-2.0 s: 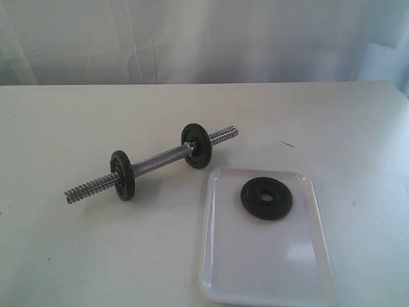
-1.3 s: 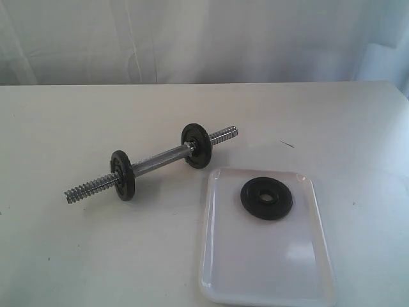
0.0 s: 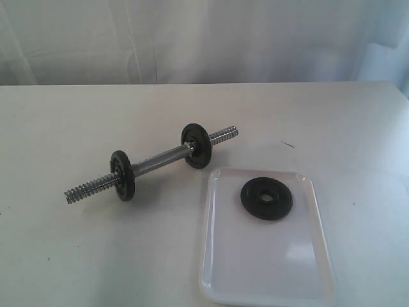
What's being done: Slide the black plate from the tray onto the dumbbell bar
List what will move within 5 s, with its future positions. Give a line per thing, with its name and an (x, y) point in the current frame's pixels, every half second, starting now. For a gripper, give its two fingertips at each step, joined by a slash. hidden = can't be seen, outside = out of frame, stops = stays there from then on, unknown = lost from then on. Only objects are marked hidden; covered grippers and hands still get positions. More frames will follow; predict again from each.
dumbbell with threaded chrome bar: (157, 162) (157, 162) (157, 162) (157, 162) (157, 162) (157, 162) (157, 162) (149, 160) (140, 164) (130, 171) (126, 178)
robot's left gripper: outside outside (49, 65)/(51, 66) (120, 95)/(138, 107) (153, 128)/(168, 148) (161, 140)/(177, 160) (168, 161)/(176, 170) (160, 159)/(173, 165) (145, 161)/(160, 163) (128, 173)/(146, 170) (124, 187)/(143, 182)

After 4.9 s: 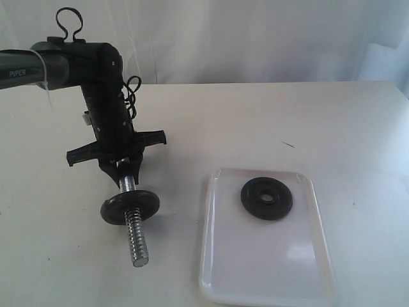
dumbbell with threaded chrome bar: (127, 178) (125, 179) (123, 180) (121, 181) (124, 181) (127, 181) (125, 181) (116, 181) (119, 181) (125, 181) (126, 181)
robot's left gripper: (125, 186)/(143, 181) (123, 187)/(142, 182) (107, 193)/(151, 186) (114, 156)/(155, 157) (117, 139)/(156, 142) (124, 105)/(140, 128) (148, 109)/(135, 133) (123, 154)/(99, 168) (126, 155)/(102, 169) (140, 151)/(118, 168) (140, 157)/(117, 174)

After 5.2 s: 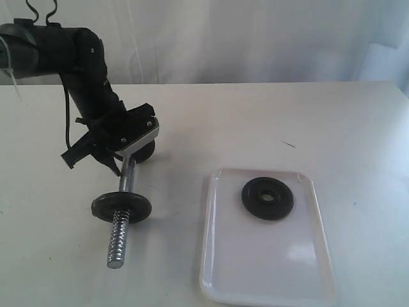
dumbbell with threaded chrome bar: (127, 181) (135, 177) (131, 178) (128, 180) (126, 187) stops
robot's left gripper: (140, 157)/(118, 173) (156, 165)/(124, 192) (149, 178)/(134, 191) (145, 183)/(137, 198) (141, 193)/(139, 206) (147, 190)/(147, 206) (162, 185)/(163, 202) (163, 189)/(164, 202) (162, 191)/(163, 204) stops

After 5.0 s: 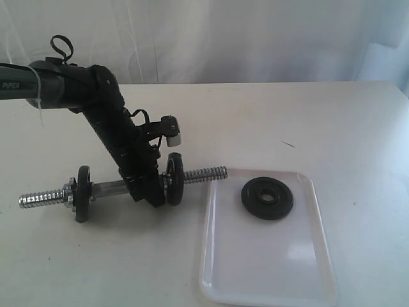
dumbbell with threaded chrome bar: (127, 187) (121, 185) (118, 177) stops
robot's left gripper: (162, 194)/(163, 206) (157, 189)/(158, 202) (154, 177)/(155, 190) (153, 178)/(152, 191) (152, 176)/(150, 189) (151, 177)/(149, 189) (151, 180)/(148, 193) stops
robot's right gripper: outside outside (350, 138)/(350, 138) (302, 164)/(334, 157) (256, 179)/(293, 164) (249, 195)/(284, 177) (246, 201)/(278, 178) (244, 211)/(278, 183) (244, 212)/(278, 185) (242, 211)/(277, 183) (243, 209)/(275, 184)

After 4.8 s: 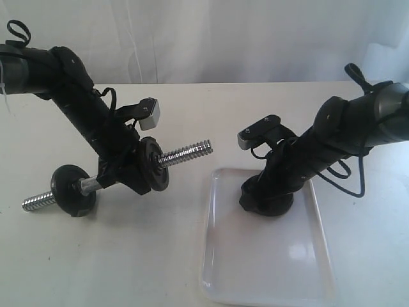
dumbbell with threaded chrome bar: (116, 177) (116, 177) (116, 177) (116, 176) (116, 175) (117, 174) (118, 174) (118, 174) (117, 174) (122, 171) (128, 171)
black weight plate: (267, 195) (268, 197) (260, 200) (246, 165) (232, 147) (228, 141) (222, 139) (214, 143) (207, 146) (204, 145) (197, 150)
robot's left gripper: (151, 180)/(148, 193) (151, 180)/(148, 193) (151, 180)/(148, 193) (151, 179)/(148, 192) (152, 178)/(149, 191) (153, 175)/(151, 188) (154, 175)/(152, 188) (154, 175)/(152, 188) (153, 175)/(152, 187) (159, 172)/(157, 185) (164, 170)/(163, 183)
robot's right gripper: (244, 209)/(275, 184) (243, 209)/(275, 184) (236, 208)/(270, 190) (222, 149)/(249, 155) (210, 125)/(231, 145) (210, 119)/(229, 141) (204, 117)/(223, 137) (194, 122)/(215, 141) (183, 126)/(206, 143) (181, 125)/(202, 143) (177, 128)/(198, 147)

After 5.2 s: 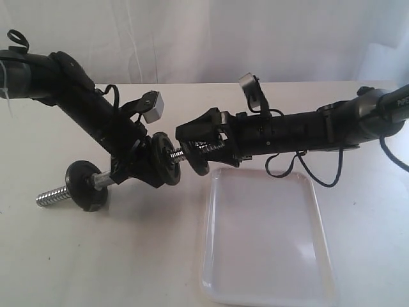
dumbbell with threaded chrome bar: (128, 172) (128, 172) (128, 171) (127, 173) (127, 178) (126, 180) (124, 182) (125, 183) (124, 179) (124, 165) (125, 153)
black weight plate: (194, 154) (192, 154) (191, 152) (187, 159) (182, 172) (179, 177) (179, 179) (187, 178) (187, 175) (185, 159) (184, 147)
robot's left gripper: (164, 174)/(163, 186) (165, 173)/(163, 185) (165, 172)/(164, 184) (165, 171)/(165, 183) (166, 181)/(165, 193) (166, 189)/(165, 201) (161, 191)/(160, 203) (161, 166)/(161, 191) (147, 155)/(153, 179) (143, 145)/(152, 169) (140, 144)/(149, 168)
robot's right gripper: (174, 133)/(194, 152) (170, 134)/(192, 153) (170, 129)/(192, 150) (170, 127)/(193, 151) (169, 108)/(192, 138) (170, 121)/(196, 146) (195, 134)/(225, 152) (198, 137)/(229, 153) (200, 138)/(232, 153) (203, 142)/(235, 154) (203, 143)/(236, 155)

